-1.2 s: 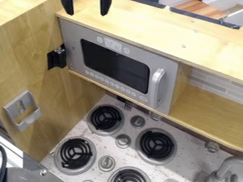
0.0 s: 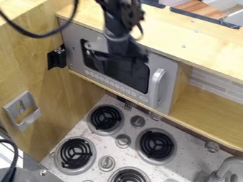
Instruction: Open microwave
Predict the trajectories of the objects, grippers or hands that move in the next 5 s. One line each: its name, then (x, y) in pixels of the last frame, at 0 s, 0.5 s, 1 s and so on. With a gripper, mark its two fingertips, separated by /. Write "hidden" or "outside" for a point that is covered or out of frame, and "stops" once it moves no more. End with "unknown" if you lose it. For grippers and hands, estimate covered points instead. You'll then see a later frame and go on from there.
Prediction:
gray microwave door: (117, 66) (117, 66) (117, 66) (117, 66) (117, 66) (115, 70) (110, 74) (108, 77) (106, 78) stops
black robot gripper: (101, 72)/(134, 79) (124, 81)/(154, 88) (137, 85)/(164, 92) (142, 86)/(166, 92) (147, 87)/(160, 91) (141, 93)/(153, 97) (130, 101)/(142, 105) (119, 102)/(137, 107) (108, 100)/(135, 106) (101, 85)/(134, 91) (116, 68)/(151, 75)

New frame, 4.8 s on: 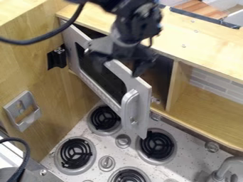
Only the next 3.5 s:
gray microwave door: (105, 79) (105, 79) (105, 79) (90, 88) (75, 97) (64, 102) (55, 104) (49, 105)
black robot gripper: (98, 71)/(134, 77) (136, 67)/(169, 75) (148, 79)/(178, 87) (117, 85)/(148, 90) (87, 92)/(117, 93) (69, 94)/(99, 93) (59, 92)/(90, 91) (50, 90)/(82, 89)

